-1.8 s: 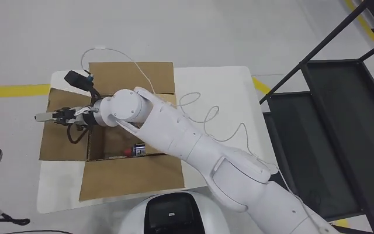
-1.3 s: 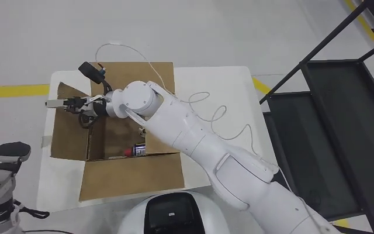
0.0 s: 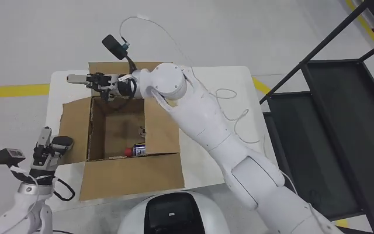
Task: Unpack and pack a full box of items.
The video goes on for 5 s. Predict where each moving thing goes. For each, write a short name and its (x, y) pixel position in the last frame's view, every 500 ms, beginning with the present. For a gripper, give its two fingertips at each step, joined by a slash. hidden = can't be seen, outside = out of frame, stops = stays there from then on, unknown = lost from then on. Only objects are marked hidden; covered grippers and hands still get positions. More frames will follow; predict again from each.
robot's left gripper: (66, 136)/(46, 129) (90, 137)/(81, 139) (131, 132)/(128, 127) (145, 132)/(149, 123) (163, 125)/(166, 127) (185, 123)/(195, 124) (193, 125)/(212, 125) (190, 117)/(206, 117) (98, 103)/(88, 109) outside outside
robot's right gripper: (67, 77)/(101, 91) (131, 76)/(156, 86) (155, 63)/(171, 80) (181, 70)/(184, 83) (188, 74)/(186, 85) (215, 66)/(202, 78) (230, 60)/(212, 75) (228, 62)/(213, 79) (195, 65)/(197, 86) (136, 99)/(173, 98) (122, 122)/(158, 108)

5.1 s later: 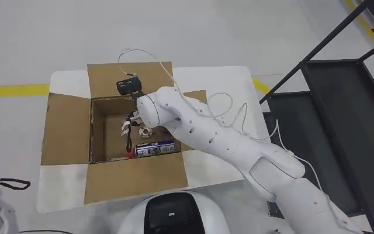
silver metal flange: (146, 132) (146, 132) (146, 132) (146, 132) (146, 130) hidden hidden hidden hidden (157, 115) (193, 109)
robot's right gripper: (121, 124)/(156, 110) (104, 137)/(140, 119) (104, 137)/(140, 119) (114, 137)/(147, 123) (123, 133)/(153, 124) (127, 133)/(153, 125) (137, 130)/(146, 127) (130, 128)/(139, 124) (127, 124)/(138, 120) (150, 117)/(162, 114) (185, 108)/(196, 109)

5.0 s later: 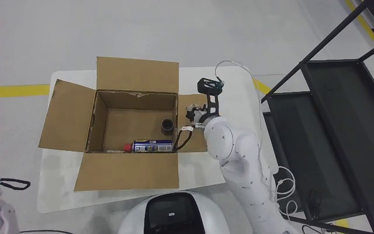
silver metal flange: (193, 109) (203, 111) (204, 113) (202, 116) (201, 119) hidden hidden hidden hidden hidden hidden
robot's right gripper: (185, 108)/(196, 109) (196, 107)/(205, 112) (200, 108)/(207, 113) (198, 112)/(204, 117) (205, 119)/(205, 120) (205, 106)/(220, 122) (204, 92)/(230, 107) (160, 94)/(197, 94) (139, 96)/(177, 93) (132, 112)/(168, 105) (127, 123)/(163, 113)

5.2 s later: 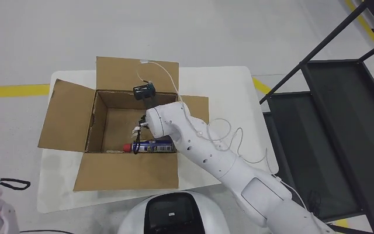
robot's right gripper: (134, 124)/(168, 114) (133, 125)/(166, 115) (141, 130)/(171, 111) (149, 133)/(165, 111) (153, 134)/(166, 114) (155, 134)/(168, 116) (161, 137)/(172, 116) (167, 134)/(172, 124) (158, 131)/(163, 121) (149, 129)/(157, 117) (143, 133)/(160, 112)

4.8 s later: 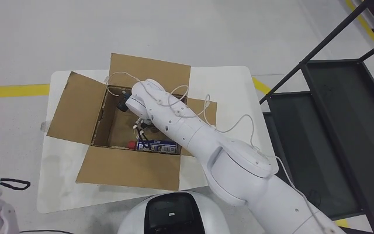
cardboard box: (141, 121) (141, 121) (141, 121) (141, 121) (141, 121) (141, 121) (141, 121) (132, 123) (125, 125) stops
blue spray can with red cap: (153, 146) (153, 146) (153, 146) (153, 146) (153, 146) (153, 146) (153, 146) (147, 147) (141, 148) stops
robot's right gripper: (142, 132)/(160, 110) (147, 132)/(160, 116) (148, 128)/(154, 120) (137, 127)/(145, 118) (165, 115)/(177, 109) (200, 113)/(213, 112) (199, 112)/(212, 112) (181, 110)/(193, 109) (193, 111)/(204, 111) (211, 121)/(222, 123) (204, 126)/(215, 128)

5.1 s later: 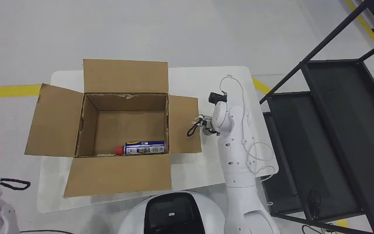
robot's right gripper: (203, 126)/(213, 128) (205, 127)/(215, 130) (206, 127)/(216, 131) (204, 126)/(220, 131) (203, 111)/(234, 122) (179, 99)/(220, 98) (176, 98)/(217, 96) (138, 129)/(175, 105) (112, 137)/(144, 110) (112, 138)/(142, 113) (120, 138)/(152, 112)

